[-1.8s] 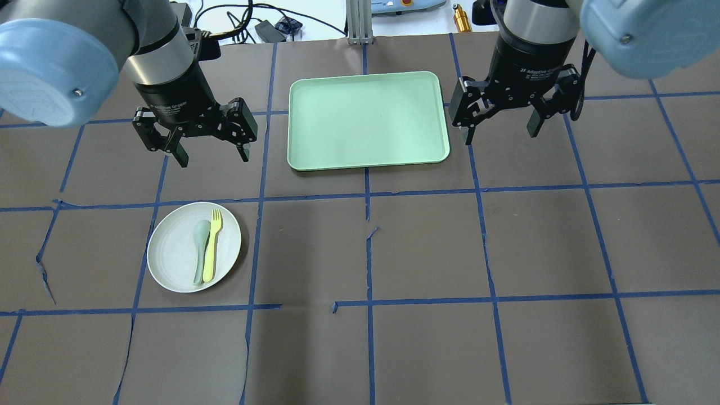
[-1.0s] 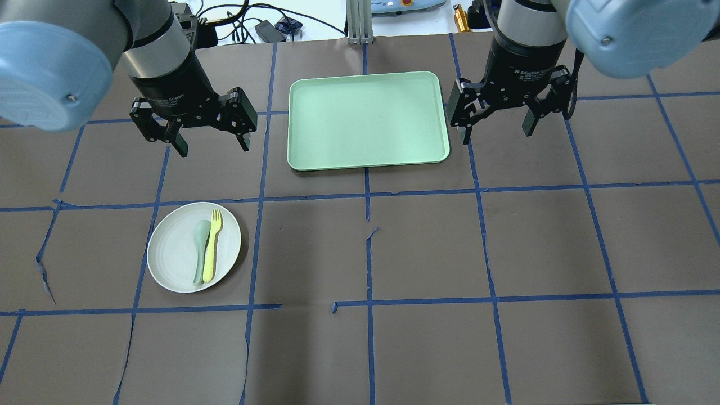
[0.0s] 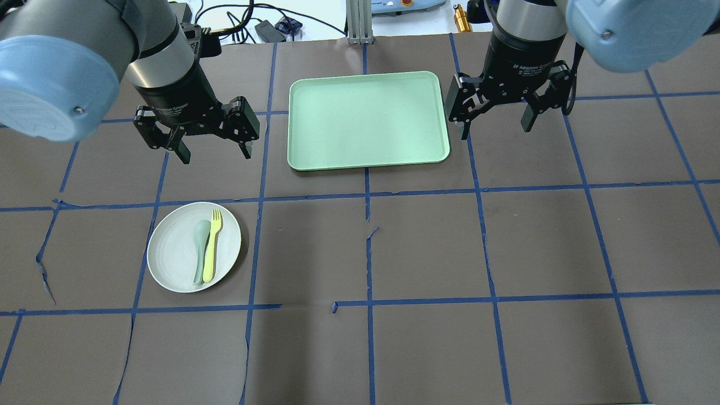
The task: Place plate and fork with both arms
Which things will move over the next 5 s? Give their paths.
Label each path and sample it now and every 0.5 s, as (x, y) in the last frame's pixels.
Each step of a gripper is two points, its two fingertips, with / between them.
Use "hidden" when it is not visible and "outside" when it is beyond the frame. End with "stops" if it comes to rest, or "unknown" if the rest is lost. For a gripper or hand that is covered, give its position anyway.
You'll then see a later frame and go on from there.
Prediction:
white round plate: (193, 247) (193, 247) (193, 247) (193, 247) (193, 247) (193, 247) (190, 246) (187, 244) (209, 208) (235, 164) (272, 138)
yellow fork: (212, 245) (212, 245) (212, 245) (212, 245) (212, 245) (211, 245) (208, 245) (204, 245) (225, 209) (251, 164) (287, 138)
pale green spoon: (200, 249) (200, 249) (200, 249) (200, 249) (200, 249) (200, 249) (197, 248) (193, 247) (214, 211) (240, 168) (276, 143)
robot's left gripper: (192, 160)/(247, 155) (190, 161)/(246, 155) (173, 159)/(228, 151) (114, 180)/(163, 172) (115, 228)/(151, 222) (139, 258)/(161, 255) (143, 263)/(162, 261) (149, 255)/(151, 254) (147, 224)/(148, 224) (177, 187)/(178, 186) (248, 138)/(250, 137)

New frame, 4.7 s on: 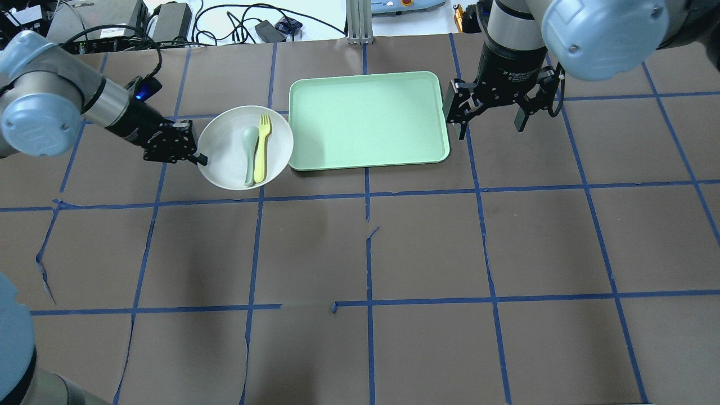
white round plate: (245, 147) (288, 132) (331, 117) (355, 111) (360, 114) (365, 117) stops
yellow fork: (261, 147) (303, 132) (344, 117) (367, 112) (372, 115) (377, 118) stops
pale green spoon: (250, 152) (291, 137) (333, 122) (356, 116) (361, 119) (366, 122) stops
robot's left gripper: (204, 165)/(205, 164) (273, 127)/(275, 126) (307, 120)/(309, 119) (318, 124)/(319, 124) (324, 128)/(325, 127) (327, 127)/(334, 124) (275, 118)/(310, 106) (211, 128)/(254, 124) (200, 139)/(244, 136) (197, 141)/(241, 138) (199, 149)/(243, 146)
robot's right gripper: (462, 135)/(516, 128) (462, 136)/(515, 130) (462, 140)/(515, 133) (462, 140)/(515, 133) (462, 140)/(515, 133) (461, 138)/(514, 131) (447, 111)/(495, 106) (416, 91)/(454, 87) (391, 97)/(415, 96) (381, 107)/(403, 106) (379, 115)/(399, 115)

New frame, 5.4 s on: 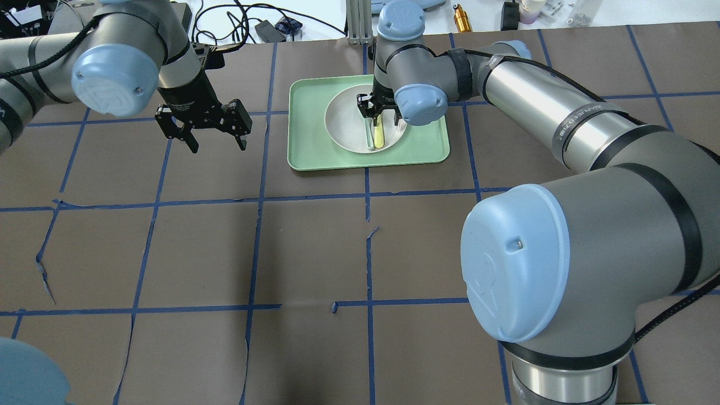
yellow fork: (378, 119) (380, 119) (383, 120) (387, 117) (399, 109) (421, 104) (423, 113) (417, 118) stops
robot's left gripper: (199, 151)/(243, 148) (199, 152)/(243, 149) (199, 152)/(243, 149) (199, 152)/(243, 149) (199, 152)/(243, 149) (199, 151)/(243, 148) (199, 152)/(243, 149) (198, 150)/(242, 147) (189, 145)/(236, 143) (188, 155)/(239, 150) (207, 165)/(260, 164)
robot's right gripper: (377, 121)/(396, 120) (377, 125)/(396, 125) (379, 126)/(394, 126) (385, 124)/(389, 124) (390, 112)/(395, 112) (422, 107)/(427, 107) (425, 115)/(429, 115) (417, 107)/(444, 105) (422, 100)/(464, 97) (444, 114)/(494, 110) (453, 120)/(506, 115)

